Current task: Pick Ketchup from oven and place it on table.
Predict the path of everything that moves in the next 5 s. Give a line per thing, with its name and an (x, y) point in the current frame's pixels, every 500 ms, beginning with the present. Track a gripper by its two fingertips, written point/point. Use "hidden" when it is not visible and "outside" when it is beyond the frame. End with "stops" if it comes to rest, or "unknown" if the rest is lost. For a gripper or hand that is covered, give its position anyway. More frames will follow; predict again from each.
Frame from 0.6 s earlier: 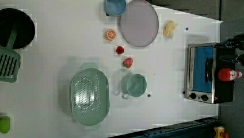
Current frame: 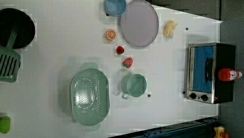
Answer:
red ketchup bottle: (229, 75) (229, 75) (229, 75) (229, 75) (229, 74) (231, 72) (235, 67) (219, 66) (184, 74) (162, 76) (159, 74)
black robot gripper: outside outside (240, 68)/(241, 85) (237, 67)/(238, 85) (232, 67)/(232, 82) (233, 66)/(232, 78) (235, 67)/(235, 78) outside (184, 69)/(187, 80) (160, 71)/(163, 81) (165, 64)/(169, 77)

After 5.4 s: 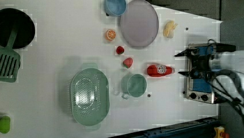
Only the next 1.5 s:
black robot gripper: (174, 56)/(178, 72) (199, 53)/(202, 72) (223, 51)/(225, 72) (236, 49)/(239, 72)

